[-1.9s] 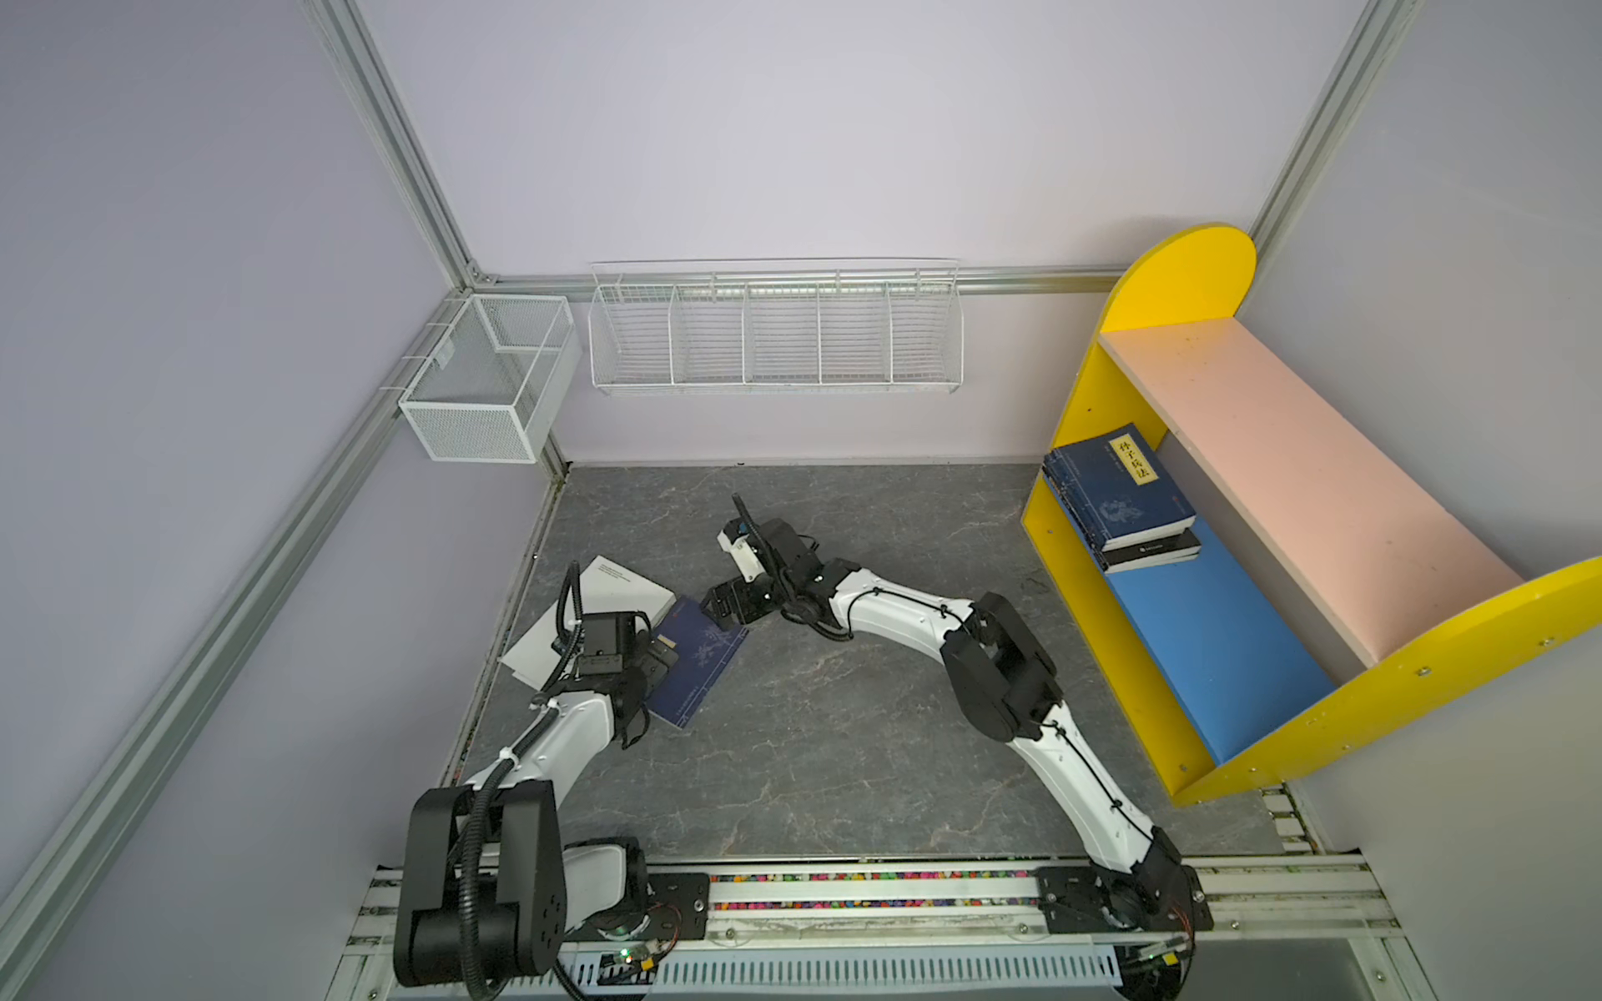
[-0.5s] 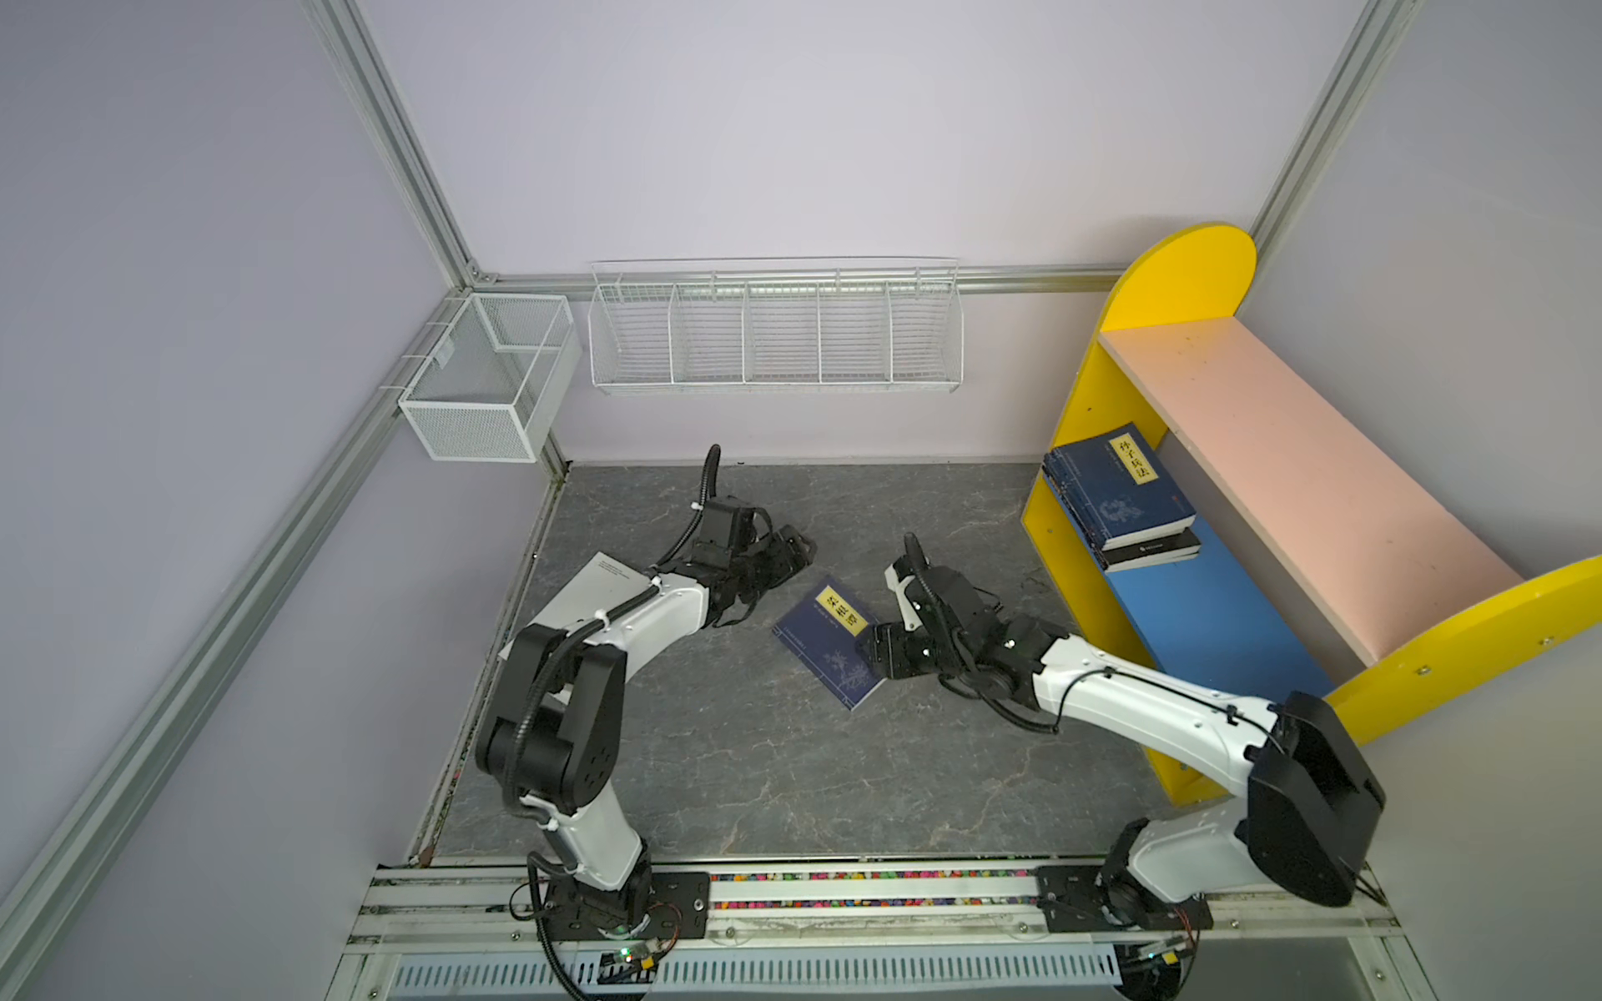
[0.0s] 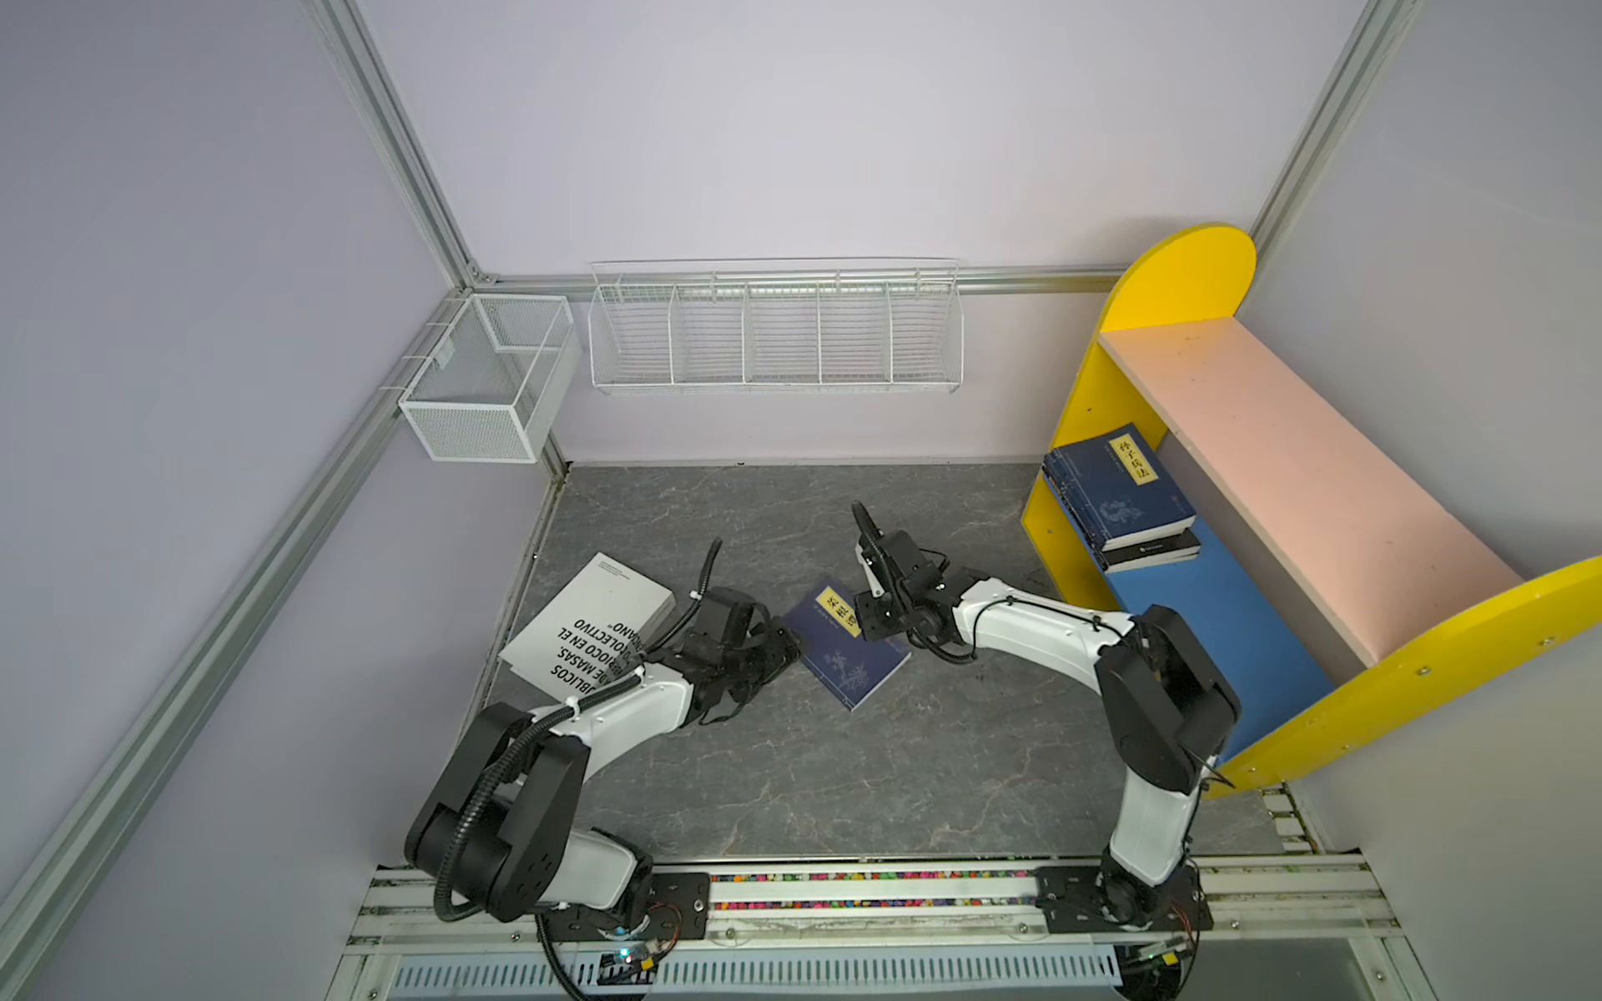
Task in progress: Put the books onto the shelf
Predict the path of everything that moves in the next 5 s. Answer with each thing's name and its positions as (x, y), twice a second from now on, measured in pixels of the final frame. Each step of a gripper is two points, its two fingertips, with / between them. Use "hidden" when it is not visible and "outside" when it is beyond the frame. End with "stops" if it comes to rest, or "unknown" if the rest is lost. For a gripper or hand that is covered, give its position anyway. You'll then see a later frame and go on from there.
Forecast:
dark blue book with yellow label: (841, 643) (841, 643) (831, 636) (816, 634) (807, 625) (792, 527) (787, 444) (801, 425) (815, 419) (834, 424) (956, 450)
robot's left gripper: (771, 671)/(805, 640) (779, 672)/(809, 638) (801, 649)/(821, 616) (807, 644)/(818, 624) (809, 640)/(812, 635) (790, 530)/(795, 528) (791, 453)/(795, 450) (804, 437)/(806, 434) (822, 434)/(824, 431) (828, 440)/(831, 434) (803, 477)/(830, 460)
robot's right gripper: (857, 614)/(879, 608) (865, 623)/(878, 619) (851, 623)/(861, 622) (835, 625)/(845, 625) (838, 640)/(861, 640) (860, 550)/(888, 562) (863, 519)/(866, 528) (835, 502)/(834, 509) (831, 493)/(832, 495) (840, 492)/(840, 493) (956, 506)/(957, 508)

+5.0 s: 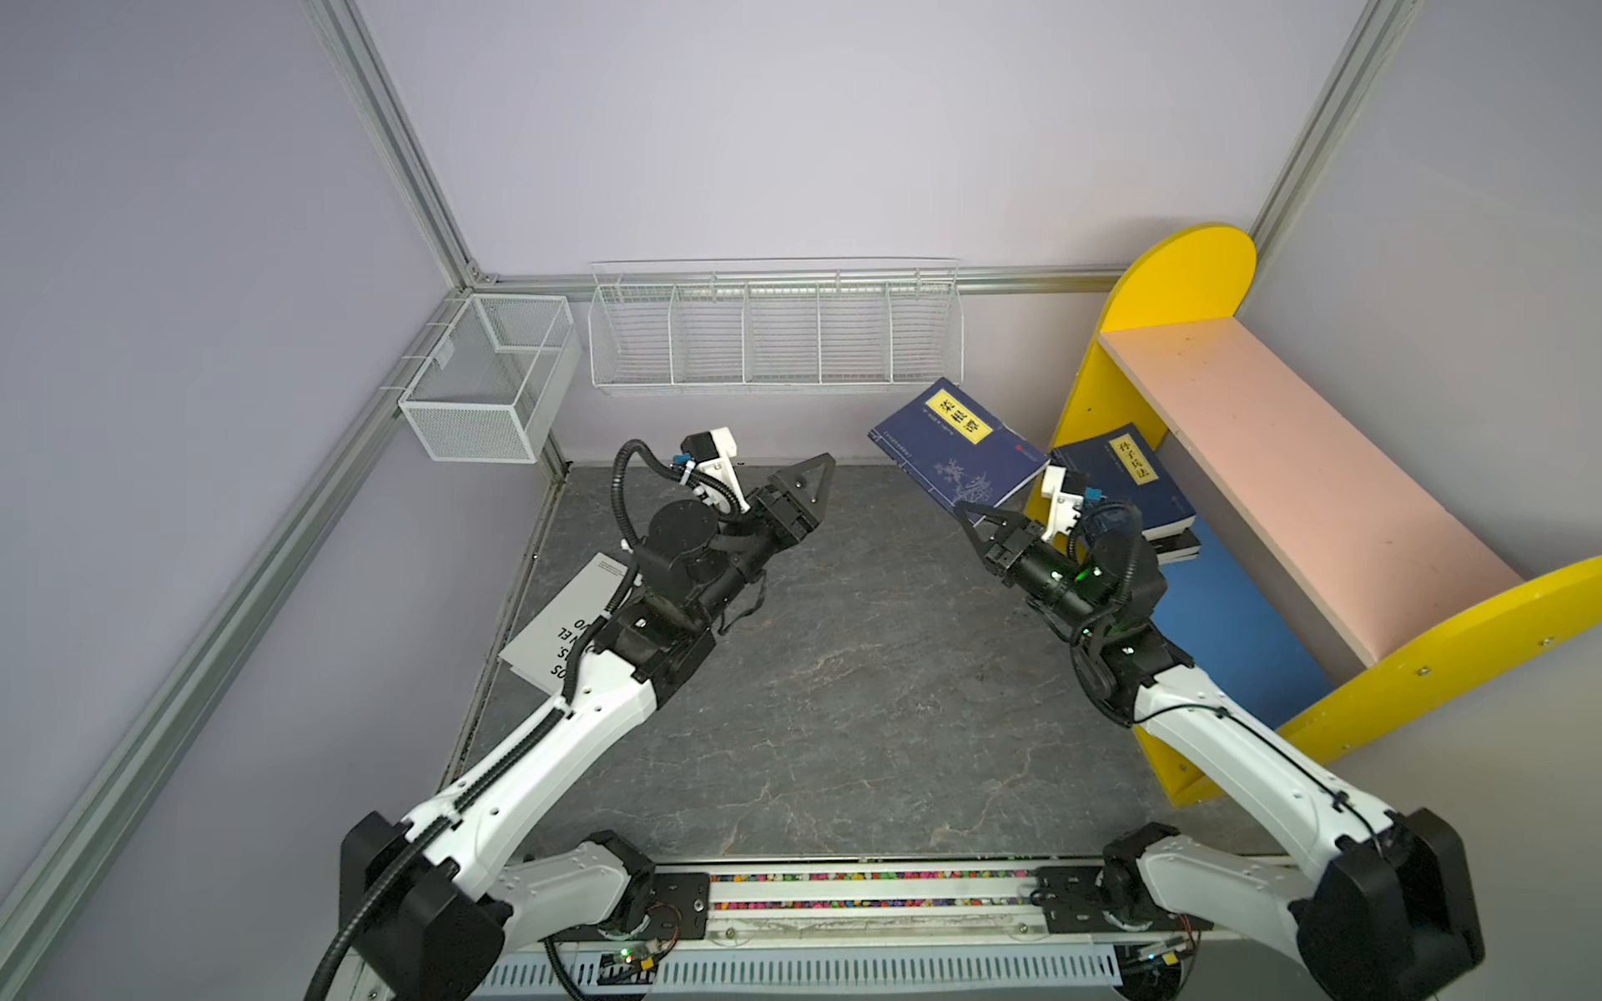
dark blue book with yellow label: (956, 450) (1041, 475) (1109, 473) stops
robot's left gripper: (803, 477)/(830, 460) (775, 536)/(808, 519) (770, 561)/(802, 542) (768, 562)/(800, 541) (769, 569)/(801, 547) stops
robot's right gripper: (956, 506)/(957, 508) (1032, 522)/(1033, 525) (1093, 513)/(1093, 516) (1106, 512)/(1107, 516) (1112, 512)/(1113, 517) (1109, 508)/(1110, 512) (1101, 506)/(1102, 510) (1105, 502)/(1106, 507) (1109, 503)/(1110, 507) (1106, 503)/(1111, 520) (1092, 498)/(1112, 533)

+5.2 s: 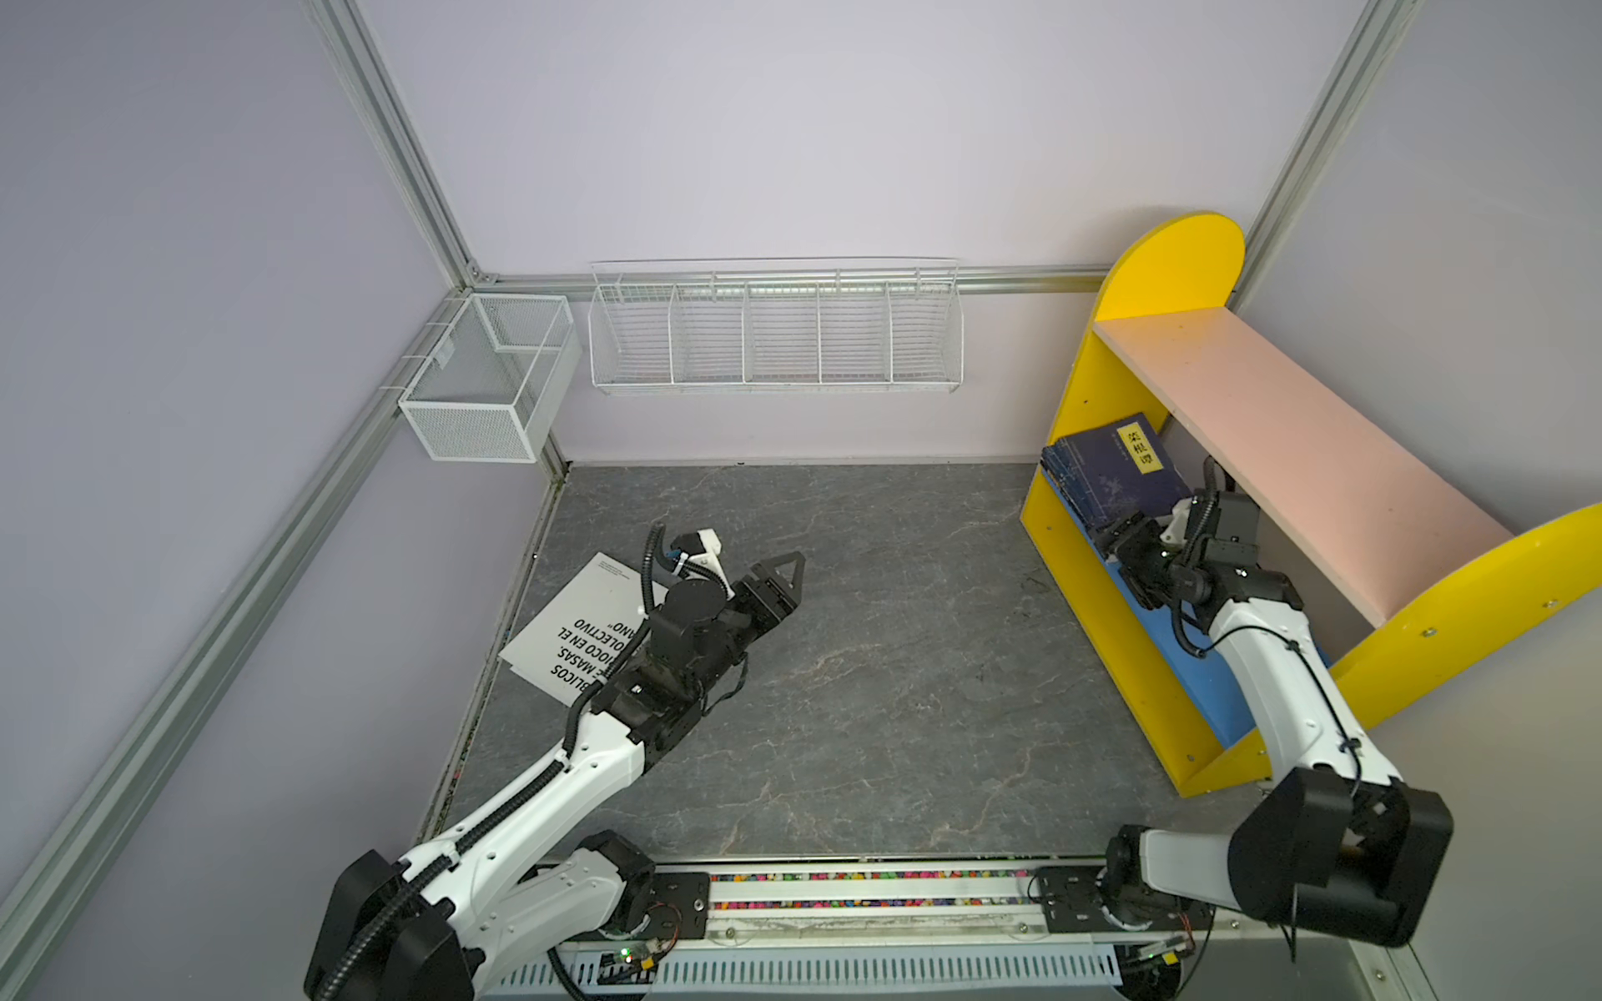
white book with black lettering: (588, 628) (588, 628) (588, 628) (588, 628) (589, 629) (598, 631) (636, 633) (723, 630) (777, 621) stops
robot's left gripper: (770, 581)/(800, 557) (774, 579)/(803, 556) (767, 590)/(799, 566) (674, 597)/(714, 563) (566, 623)/(600, 576) (512, 630)/(533, 584) (588, 628)/(606, 589) (687, 599)/(711, 568) (825, 531)/(854, 519) (803, 529)/(838, 516) (729, 635)/(764, 610)
robot's right gripper: (1093, 528)/(1121, 566) (1096, 529)/(1122, 567) (1093, 519)/(1112, 564) (1010, 545)/(1030, 583) (920, 596)/(953, 625) (879, 598)/(916, 623) (855, 580)/(893, 600) (814, 555)/(847, 565) (862, 595)/(901, 605) (889, 574)/(934, 578) (838, 569)/(872, 571)

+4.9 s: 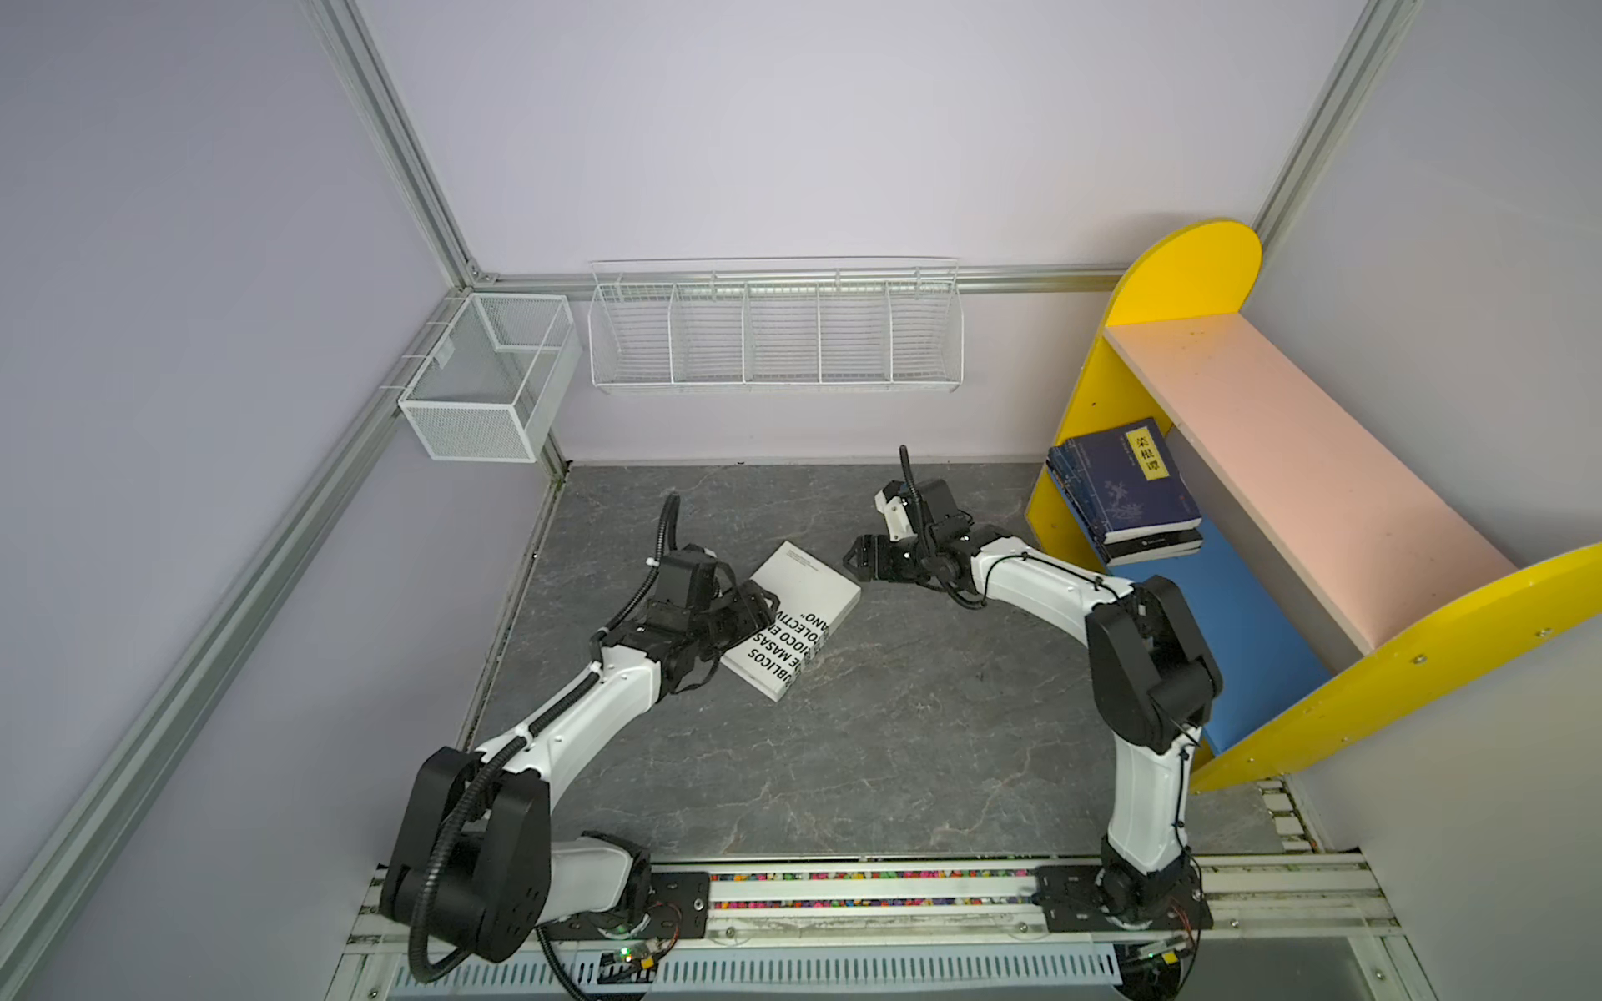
white book with black lettering: (781, 618) (777, 622) (774, 631) (771, 637) (773, 631) (780, 616) (802, 580) (829, 556) (843, 535) (854, 531) (864, 510)
robot's left gripper: (742, 624)/(776, 602) (724, 651)/(757, 622) (719, 665)/(751, 635) (699, 680)/(734, 650) (722, 667)/(737, 653) (733, 640)/(735, 637) (753, 605)/(755, 603) (765, 553)/(766, 551) (769, 531)/(770, 529) (780, 520)/(781, 518) (779, 504)/(780, 502)
robot's right gripper: (843, 563)/(880, 565) (823, 583)/(852, 584) (828, 614)/(850, 616) (825, 622)/(844, 623) (830, 622)/(848, 623) (833, 611)/(852, 613) (861, 570)/(885, 583) (899, 547)/(912, 565) (903, 548)/(910, 565) (903, 532)/(893, 552) (904, 532)/(897, 545)

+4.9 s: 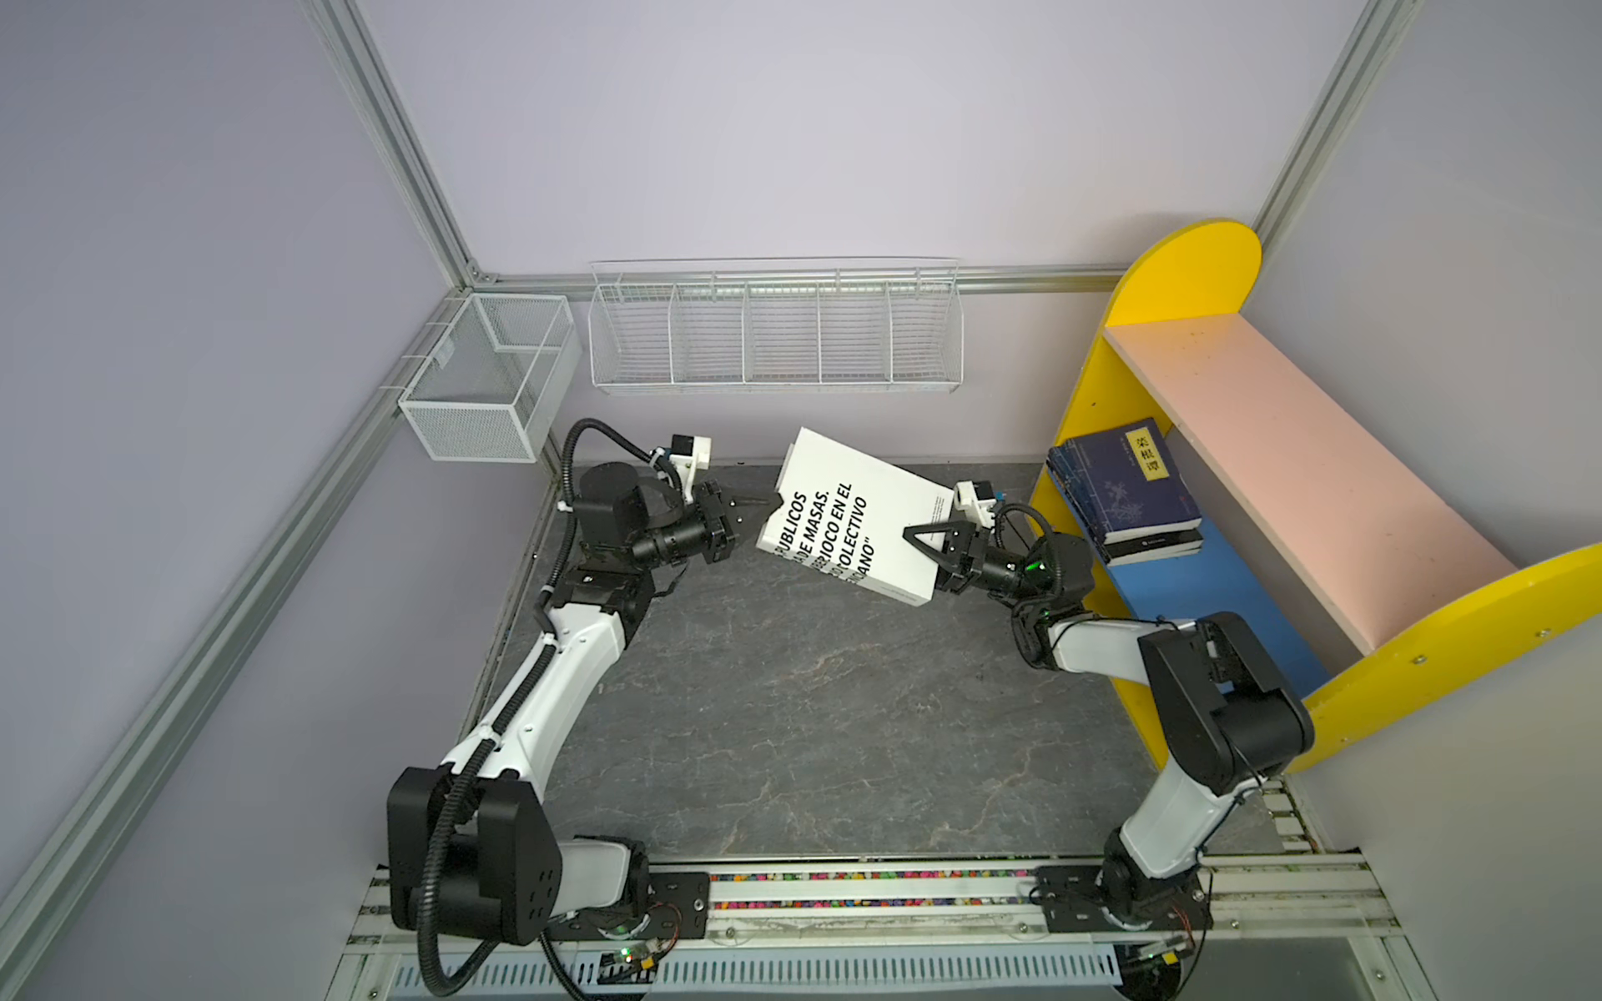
white book with black lettering: (856, 518) (912, 459) (969, 399) (1047, 366) (1140, 350) (1215, 340) (1222, 353) (1224, 359) stops
robot's left gripper: (780, 503)/(781, 502) (757, 506)/(769, 489) (704, 508)/(723, 491) (710, 545)/(728, 526) (713, 552)/(730, 532) (716, 561)/(732, 540) (718, 564)/(734, 543) stops
robot's right gripper: (904, 532)/(896, 546) (913, 521)/(910, 533) (968, 435)/(973, 449) (1173, 361)/(1185, 385) (1237, 372)/(1242, 401) (1238, 351)/(1239, 381) (1252, 349)/(1252, 395) (1260, 338)/(1277, 406) (1257, 365)/(1291, 426) (1264, 383)/(1302, 442) (1232, 373)/(1273, 434)

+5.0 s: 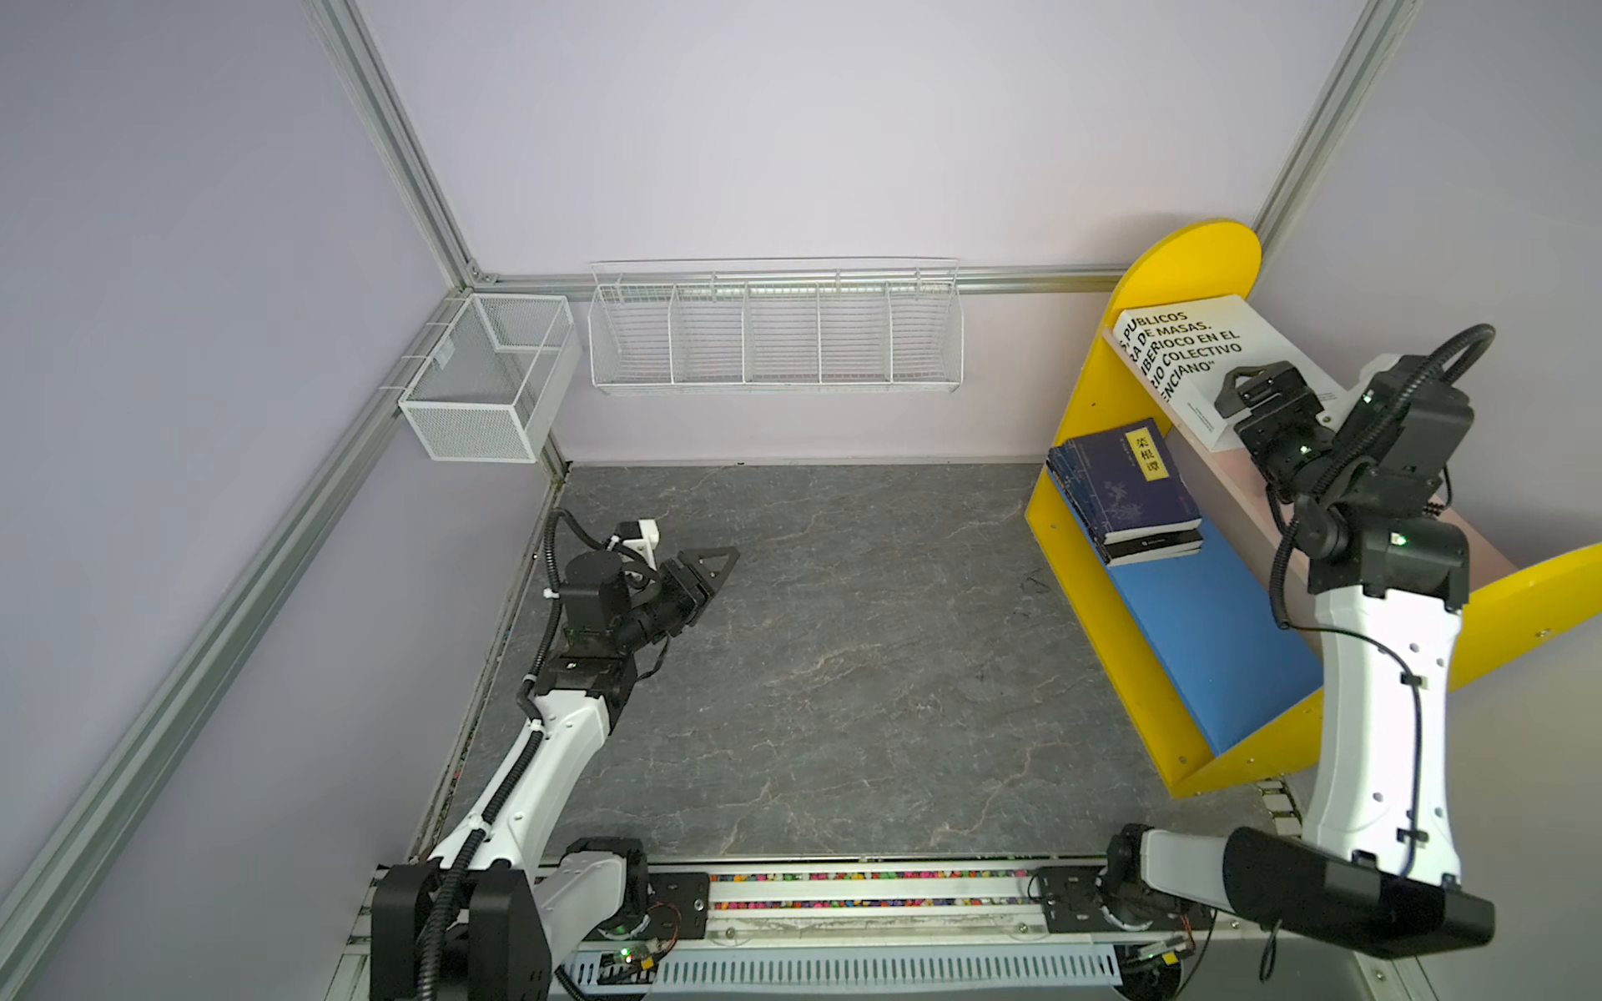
robot's left gripper: (722, 575)/(736, 553) (720, 575)/(734, 553) (709, 587)/(730, 561) (659, 583)/(706, 551) (567, 618)/(633, 587) (576, 627)/(640, 601) (587, 605)/(650, 584) stops
robot's right gripper: (1232, 373)/(1273, 434) (1216, 352)/(1252, 408) (1219, 383)/(1260, 431) (1033, 474)/(1089, 479) (993, 550)/(1051, 545) (1039, 571)/(1094, 578) (1030, 555)/(1082, 561) (1051, 567)/(1106, 572) (1052, 569)/(1107, 574) (1044, 600)/(1098, 604) (1051, 596)/(1106, 602)

